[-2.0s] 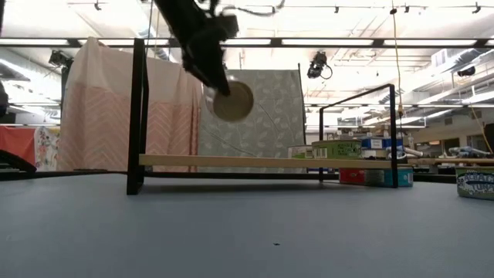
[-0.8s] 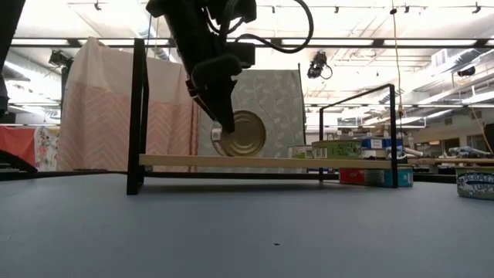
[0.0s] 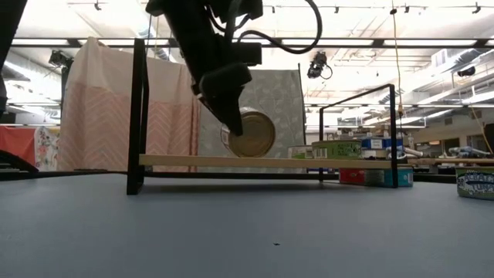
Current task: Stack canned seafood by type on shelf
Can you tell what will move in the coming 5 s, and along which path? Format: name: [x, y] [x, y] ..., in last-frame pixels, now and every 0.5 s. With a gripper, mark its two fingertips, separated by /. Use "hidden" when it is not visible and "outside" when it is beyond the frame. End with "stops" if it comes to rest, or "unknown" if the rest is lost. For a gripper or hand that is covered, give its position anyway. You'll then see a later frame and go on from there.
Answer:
pink and blue can: [248, 133] [251, 130] [249, 130] [244, 130] [238, 129] [236, 128] [234, 128] [241, 127] [240, 129] [237, 132] [236, 135]
robot's left gripper: [231, 135]/[236, 140] [230, 152]/[234, 160] [228, 152]/[233, 160] [223, 154]/[225, 165] [213, 158]/[207, 173] [232, 143]/[223, 161] [227, 149]/[220, 165] [222, 163]/[217, 176] [223, 162]/[217, 174] [224, 146]/[217, 158] [228, 144]/[215, 162]

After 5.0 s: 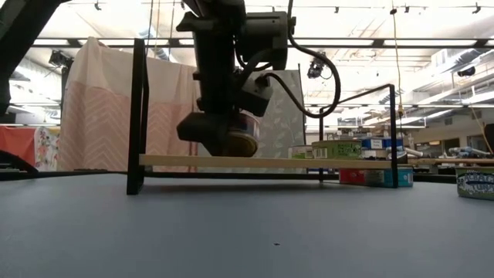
pink and blue can: [236, 135] [245, 128] [254, 134] [263, 139] [270, 142] [272, 142] [272, 142] [272, 142] [268, 143] [262, 143] [249, 143]
robot's left gripper: [228, 144]/[215, 162] [224, 141]/[212, 151] [224, 138]/[214, 149] [225, 137]/[215, 148] [248, 122]/[246, 126] [285, 100]/[286, 99] [330, 81]/[330, 81] [324, 86]/[324, 86] [288, 112]/[288, 112] [271, 131]/[271, 131] [243, 137]/[243, 137]

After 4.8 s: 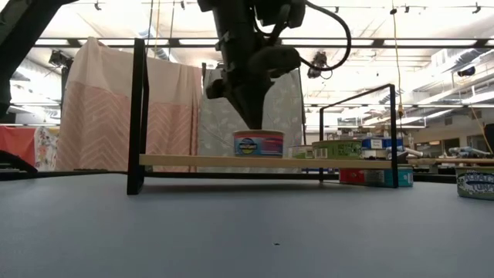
pink and blue can: [259, 144] [235, 143] [234, 143] [234, 143] [234, 143] [234, 143] [234, 143] [230, 143] [225, 143] [194, 142] [185, 143]
robot's left gripper: [255, 136]/[255, 136] [227, 132]/[227, 132] [254, 109]/[254, 109] [213, 15]/[213, 15] [221, 8]/[221, 8] [229, 48]/[229, 48] [238, 99]/[239, 99] [233, 123]/[233, 123] [209, 136]/[209, 136] [180, 137]/[180, 137] [187, 127]/[187, 127]

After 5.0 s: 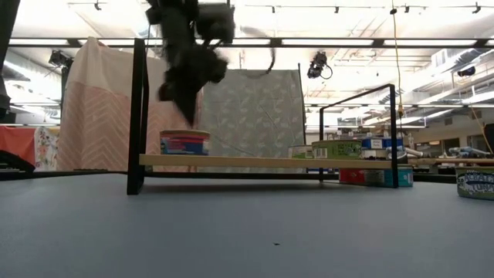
white and green can: [308, 152] [308, 152] [308, 152] [308, 152] [308, 152] [293, 151] [268, 151] [273, 151] [291, 151] [313, 152] [311, 152]
robot's left gripper: [187, 127]/[187, 127] [276, 103]/[276, 103] [306, 125]/[306, 125] [300, 139]/[300, 139] [296, 146]/[296, 146] [279, 154]/[279, 154] [250, 158]/[250, 158] [228, 158]/[228, 158] [282, 118]/[283, 118] [308, 122]/[308, 122] [310, 143]/[310, 142]

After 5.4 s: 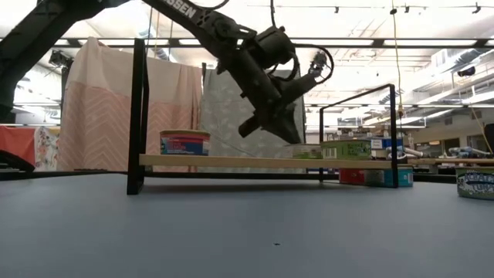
white and green can: [304, 152] [278, 150] [255, 149] [250, 149] stops
olive green can: [346, 150] [346, 150] [346, 150] [346, 150] [346, 150] [346, 150] [342, 150] [330, 150] [319, 150] [310, 150] [310, 150]
robot's left gripper: [297, 152]/[297, 152] [260, 148]/[260, 148] [241, 146]/[241, 146] [248, 126]/[248, 126] [315, 90]/[315, 89] [346, 117]/[346, 116] [339, 143]/[339, 143] [306, 151]/[306, 151] [290, 150]/[290, 150] [310, 112]/[310, 112] [349, 35]/[349, 35]

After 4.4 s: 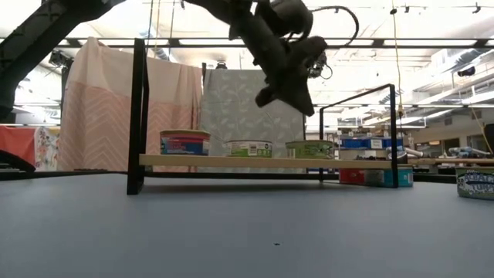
robot's left gripper: [311, 118]/[311, 118] [338, 65]/[338, 64] outside outside outside outside outside outside stops
robot's right gripper: outside outside outside outside outside outside outside outside [439, 23]/[439, 24] [438, 19]/[437, 20] outside

